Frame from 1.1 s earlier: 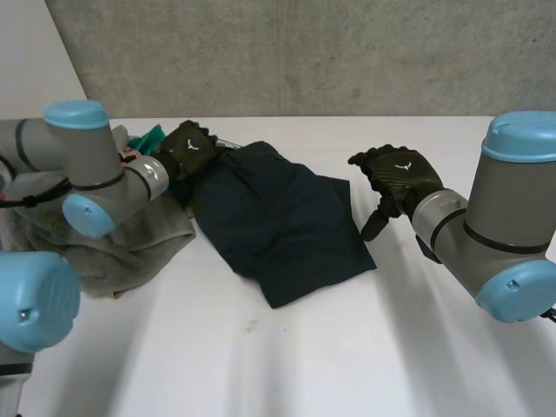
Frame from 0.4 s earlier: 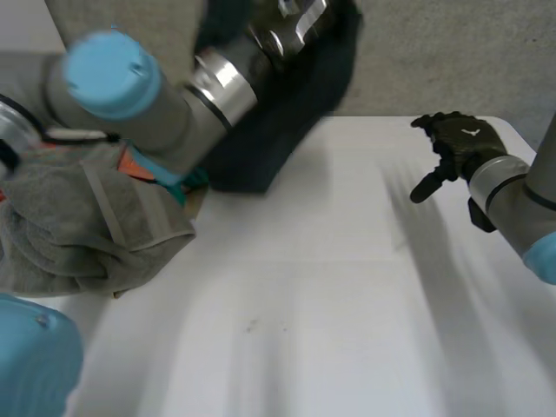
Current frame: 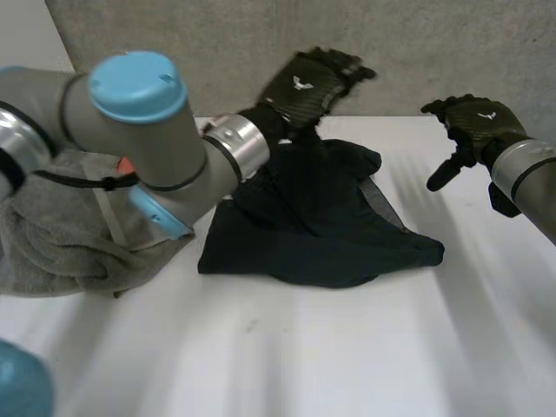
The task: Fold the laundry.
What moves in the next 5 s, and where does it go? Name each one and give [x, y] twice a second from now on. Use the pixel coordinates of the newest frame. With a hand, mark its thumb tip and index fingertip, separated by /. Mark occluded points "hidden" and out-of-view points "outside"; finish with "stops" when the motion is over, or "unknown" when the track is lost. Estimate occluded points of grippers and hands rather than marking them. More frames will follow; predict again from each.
dark navy shorts: [313, 217] [311, 217] [308, 204] [325, 187] [333, 116] [314, 74] [306, 204] [308, 202] [308, 195] [306, 180] [307, 180]
left gloved robot hand: [323, 160]/[374, 75] [231, 294]/[257, 250] [228, 268]/[257, 229] [221, 170]/[239, 143] [199, 85]/[215, 66] outside [210, 247]/[227, 207] [193, 246]/[216, 195] [198, 271]/[221, 235] [192, 189]/[210, 161] [196, 194]/[212, 168]
right gloved robot hand: [431, 186]/[424, 109] [418, 300]/[384, 268] [400, 268]/[375, 222] [428, 169]/[409, 138] [470, 89]/[447, 66] outside [387, 242]/[367, 213] [419, 222]/[395, 192] [390, 248]/[378, 217] [416, 179]/[402, 156] [419, 181]/[404, 160]

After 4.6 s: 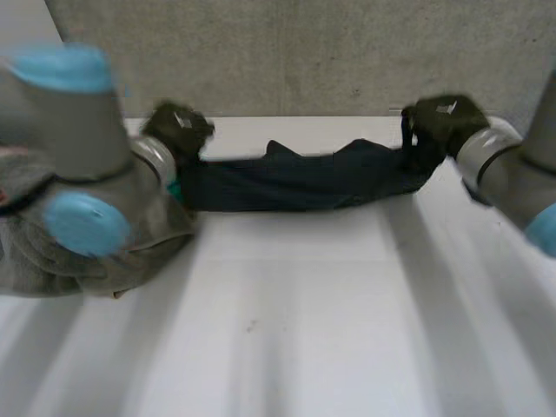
dark navy shorts: [306, 176] [307, 181] [308, 186] [310, 210] [313, 275] [313, 291] [313, 289] [313, 286] [313, 283] [311, 278] [308, 272]
left gloved robot hand: [191, 172]/[208, 146] [197, 200]/[213, 174] [203, 228]/[218, 202] [206, 286]/[226, 259] [192, 323]/[238, 269] [231, 246]/[270, 205] [262, 213]/[287, 192] [263, 217]/[285, 198] [265, 221]/[284, 205] [230, 231]/[250, 194] [186, 243]/[209, 178]
right gloved robot hand: [421, 165]/[407, 144] [419, 185]/[403, 164] [416, 205]/[400, 184] [425, 239]/[405, 217] [458, 312]/[425, 286] [459, 336]/[422, 306] [455, 330]/[418, 299] [455, 321]/[421, 292] [456, 312]/[423, 284] [446, 292]/[417, 263] [434, 268]/[408, 239]

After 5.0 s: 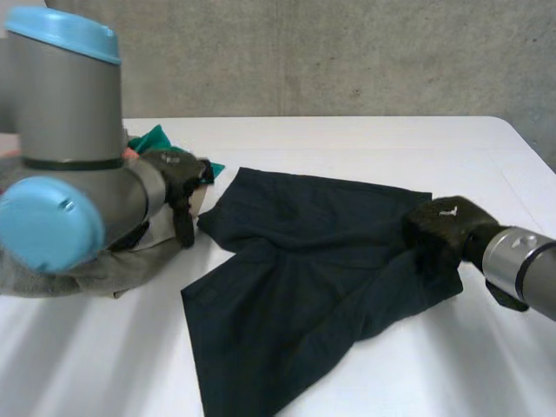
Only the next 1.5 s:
dark navy shorts: [308, 272] [315, 278] [322, 285] [326, 288]
left gloved robot hand: [186, 243]/[209, 178] [198, 293]/[223, 241] [210, 343]/[237, 304] [217, 374]/[246, 342]
right gloved robot hand: [434, 268]/[408, 239] [447, 300]/[419, 269] [461, 331]/[430, 299] [469, 350]/[437, 317]

